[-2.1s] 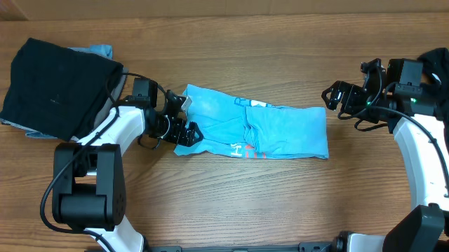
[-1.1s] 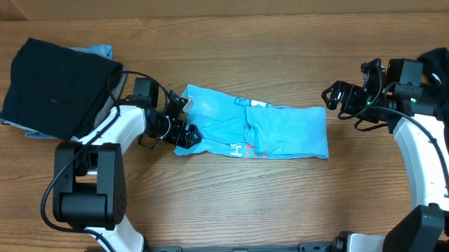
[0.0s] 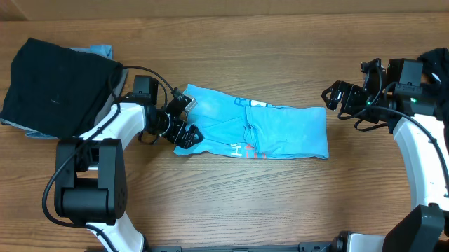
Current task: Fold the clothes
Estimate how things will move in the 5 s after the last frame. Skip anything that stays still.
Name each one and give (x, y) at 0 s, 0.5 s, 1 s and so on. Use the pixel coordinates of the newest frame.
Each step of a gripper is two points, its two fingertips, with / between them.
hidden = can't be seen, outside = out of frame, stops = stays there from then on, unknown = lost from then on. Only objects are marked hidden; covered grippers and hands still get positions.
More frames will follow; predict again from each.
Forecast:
light blue printed t-shirt: (248, 128) (248, 128) (248, 128) (244, 129) (237, 130) (231, 130) (227, 128) (234, 128) (237, 128) (239, 128) (244, 129)
robot's left gripper: (182, 130)/(202, 142) (182, 131)/(201, 143) (183, 135)/(202, 147) (186, 137)/(196, 142) (192, 147)/(192, 148) (170, 127)/(170, 128) (166, 117)/(167, 117) (170, 106)/(171, 106) (180, 98)/(181, 99) (201, 100)/(201, 101) (223, 115)/(223, 116)
robot's right gripper: (323, 96)/(351, 104) (323, 96)/(351, 104) (323, 96)/(351, 104) (323, 96)/(351, 104) (323, 96)/(351, 104) (323, 94)/(351, 102) (301, 119)/(301, 120) (291, 138)/(291, 138) (291, 137)/(291, 137) (291, 136)/(291, 136) (312, 135)/(312, 135)

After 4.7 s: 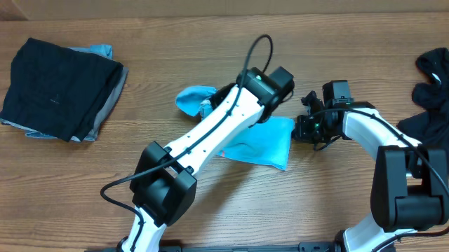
light blue printed t-shirt: (242, 128) (245, 129) (249, 131) (253, 134) (255, 136) (255, 137) (255, 138) (255, 138) (255, 137) (256, 135) (256, 133)
robot's left gripper: (212, 107)/(213, 108) (232, 117)/(232, 118) (244, 124)/(245, 125) (263, 135)/(263, 136) (274, 125)/(288, 148) (212, 102)/(245, 107) (217, 122)/(247, 125) (231, 125)/(240, 126) (267, 112)/(267, 112) (290, 96)/(313, 101) (223, 95)/(223, 95)
robot's right gripper: (293, 136)/(293, 136) (312, 134)/(312, 134) (312, 134)/(312, 134) (312, 135)/(312, 135) (312, 136)/(312, 136) (310, 136)/(317, 139) (310, 137)/(317, 139) (311, 137)/(319, 140) (311, 137)/(319, 140) (314, 140)/(316, 140) (288, 95)/(288, 95)

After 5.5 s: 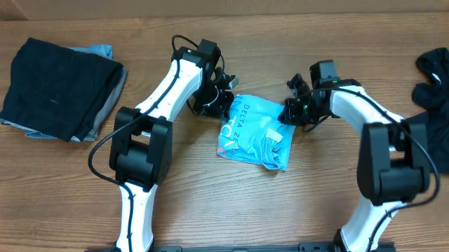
light blue printed t-shirt: (257, 132) (259, 132) (260, 133) (260, 133) (260, 133) (260, 132) (259, 133) (262, 135) (266, 137) stops
robot's left gripper: (228, 119)/(228, 119) (213, 117)/(213, 117) (229, 95)/(229, 95) (247, 110)/(247, 110) (245, 110)/(245, 110) (240, 111)/(240, 111) (234, 91)/(236, 92) (242, 108)/(242, 108) (242, 83)/(242, 83) (238, 127)/(238, 127) (239, 106)/(239, 106)
robot's right gripper: (279, 120)/(279, 120) (284, 124)/(284, 124) (280, 132)/(280, 132) (258, 156)/(258, 156) (266, 166)/(266, 166) (283, 163)/(283, 163) (270, 124)/(270, 124) (265, 146)/(265, 146) (271, 118)/(271, 118) (280, 127)/(280, 127) (282, 121)/(282, 121)

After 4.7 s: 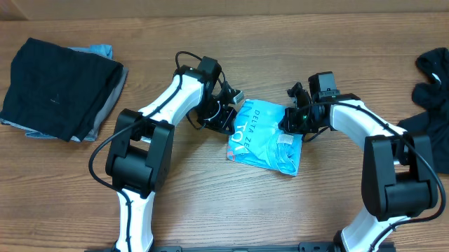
robot's left gripper: (233, 132)/(233, 132) (242, 123)/(242, 123) (245, 142)/(247, 143) (245, 142)/(246, 143) (245, 142)/(247, 143) (244, 142)/(245, 142) (244, 142)/(245, 142) (244, 109)/(252, 112) (230, 119)/(252, 133) (248, 128)/(262, 139) (251, 139)/(252, 139)
robot's right gripper: (280, 128)/(280, 128) (286, 126)/(286, 126) (286, 162)/(286, 162) (291, 129)/(291, 129) (290, 162)/(290, 162) (297, 142)/(297, 142) (280, 164)/(280, 164) (283, 162)/(283, 162) (283, 161)/(283, 161) (283, 161)/(283, 161) (289, 139)/(292, 140)

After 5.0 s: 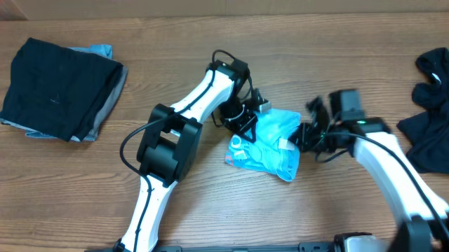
light blue printed t-shirt: (265, 142) (187, 97) (110, 52) (71, 55) (57, 73) (50, 82) (49, 82) (51, 86) stops
robot's left gripper: (251, 139)/(252, 139) (229, 73)/(231, 74) (110, 35)/(112, 34) (60, 67)/(61, 65) (42, 99)/(44, 95) (7, 113)/(22, 78) (2, 74)/(2, 74) (45, 102)/(45, 102) (46, 101)/(46, 101) (48, 65)/(48, 65) (66, 63)/(66, 62)
robot's right gripper: (289, 139)/(292, 140) (305, 123)/(334, 130) stops

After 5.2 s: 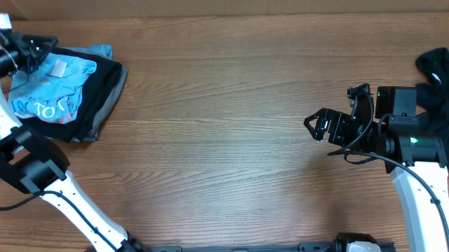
robot's left gripper: (58, 38)/(58, 38) (93, 66)/(93, 66) (101, 65)/(101, 65) (102, 40)/(106, 35) (199, 51)/(232, 49) (218, 57)/(252, 59) (217, 57)/(252, 58) (217, 57)/(251, 58) (217, 57)/(251, 58) (217, 57)/(251, 58) (225, 54)/(262, 60)
robot's right gripper: (305, 123)/(334, 130) (305, 123)/(334, 130) (306, 123)/(334, 130) (306, 123)/(334, 130) (306, 123)/(334, 130) (306, 123)/(334, 130) (306, 123)/(335, 130) (318, 142)/(358, 127) (303, 149)/(335, 141) stops

